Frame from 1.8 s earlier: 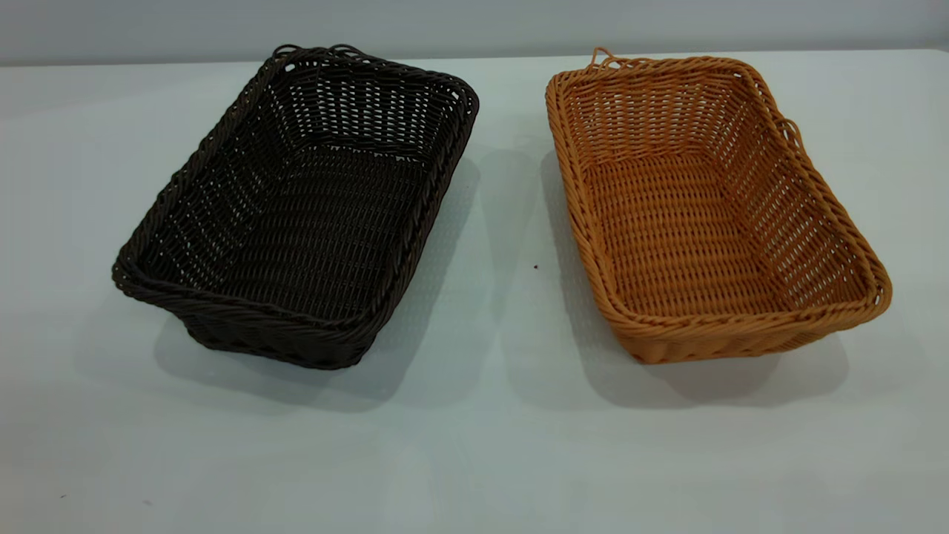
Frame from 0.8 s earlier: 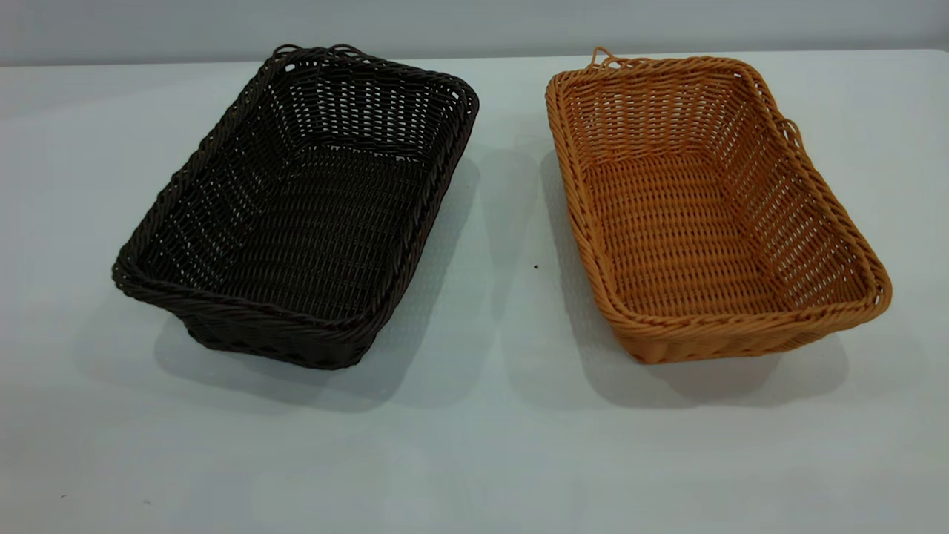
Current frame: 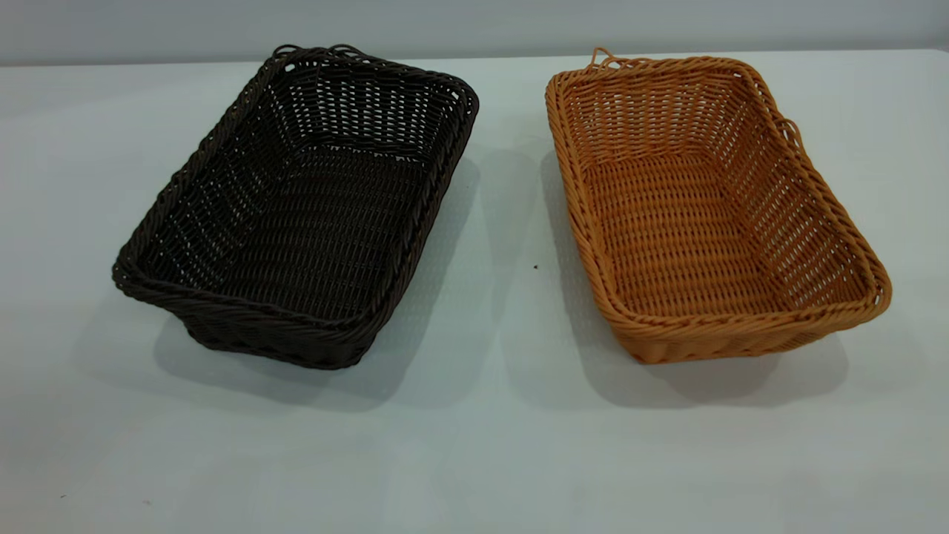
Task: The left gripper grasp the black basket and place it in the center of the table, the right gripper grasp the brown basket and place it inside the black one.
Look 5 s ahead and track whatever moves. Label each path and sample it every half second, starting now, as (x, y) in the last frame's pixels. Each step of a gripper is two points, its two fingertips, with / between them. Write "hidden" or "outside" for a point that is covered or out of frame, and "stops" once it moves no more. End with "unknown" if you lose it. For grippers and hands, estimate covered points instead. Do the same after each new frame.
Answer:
black wicker basket: (301, 208) (301, 208) (301, 208) (301, 208) (301, 208) (301, 208) (301, 208) (298, 212) (295, 217) (306, 227) (385, 271)
brown wicker basket: (709, 209) (709, 209) (709, 209) (709, 209) (709, 209) (709, 209) (709, 209) (702, 207) (695, 204) (641, 141) (611, 27)
robot's left gripper: outside outside outside outside outside outside/(39, 0) (125, 81)/(176, 79) (169, 200)/(217, 196) (205, 223)/(235, 224) (224, 229)/(230, 231) (328, 213)/(330, 219)
robot's right gripper: outside outside (755, 236)/(818, 307) (616, 300)/(657, 376) (647, 295)/(681, 356) (669, 315)/(702, 373) (674, 316)/(707, 374) (690, 318)/(724, 374) (698, 326)/(722, 365) (707, 217)/(710, 224) (719, 43)/(724, 50)

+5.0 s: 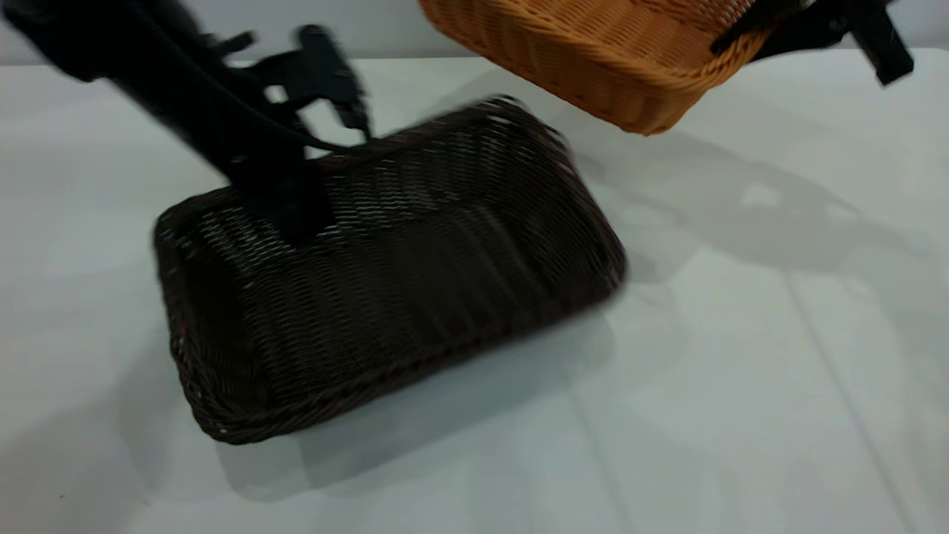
black wicker basket: (385, 271) (451, 276) (461, 274) (470, 274) (471, 272) (472, 271) (474, 267) (472, 261) (469, 256) stops
brown wicker basket: (611, 27) (590, 4) (590, 6) (595, 8) (607, 13) (527, 98) (488, 189) (483, 214) (476, 213) stops
robot's left gripper: (328, 213)/(330, 219) (428, 205)/(428, 212) (424, 196)/(427, 218) (438, 133)/(444, 174) outside outside stops
robot's right gripper: (719, 43)/(724, 50) outside outside/(722, 1) outside outside (686, 97)/(694, 103) (676, 177)/(685, 181) (660, 205)/(673, 211) (639, 217)/(692, 240) (642, 101)/(701, 132) outside

